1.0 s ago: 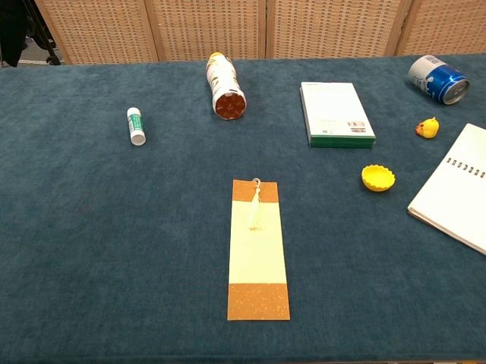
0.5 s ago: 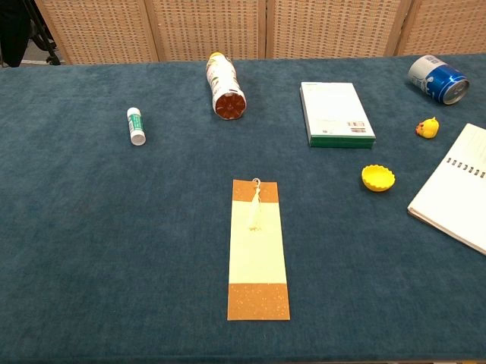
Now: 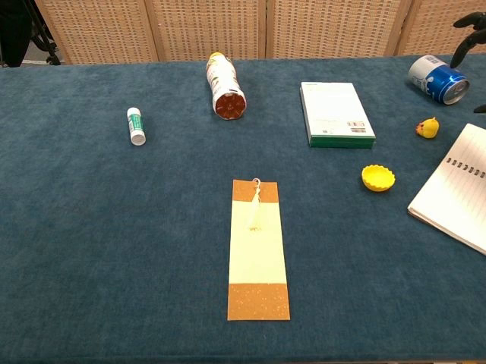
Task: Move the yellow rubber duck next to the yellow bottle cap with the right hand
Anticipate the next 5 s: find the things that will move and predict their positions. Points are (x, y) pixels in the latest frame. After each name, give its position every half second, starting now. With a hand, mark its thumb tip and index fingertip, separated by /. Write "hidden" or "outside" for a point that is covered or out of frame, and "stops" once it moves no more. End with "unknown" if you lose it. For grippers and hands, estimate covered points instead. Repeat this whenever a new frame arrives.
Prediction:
yellow rubber duck: (428, 128) (428, 128) (428, 128) (428, 128) (428, 127) (423, 118) (406, 129) (385, 152) (379, 161) (381, 166) (380, 171)
right robot hand: (475, 111)/(453, 66) (455, 122)/(441, 93) (440, 130)/(431, 109) (433, 135)/(426, 117) (430, 136)/(424, 119) (424, 127)/(419, 109) (411, 141)/(399, 119) (393, 165)/(376, 142) (387, 174)/(370, 152) (388, 178)/(373, 157) (387, 183)/(371, 162)

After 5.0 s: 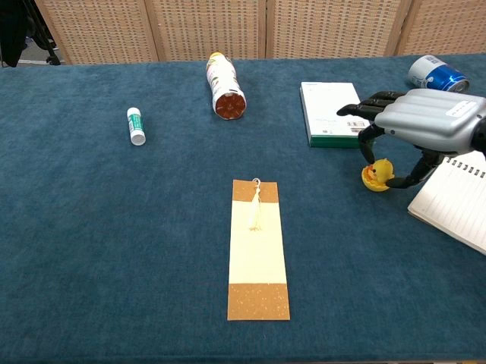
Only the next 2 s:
right robot hand: (387, 183)/(371, 162) (384, 175)/(365, 158) (390, 178)/(364, 158) (400, 165)/(366, 131) outside

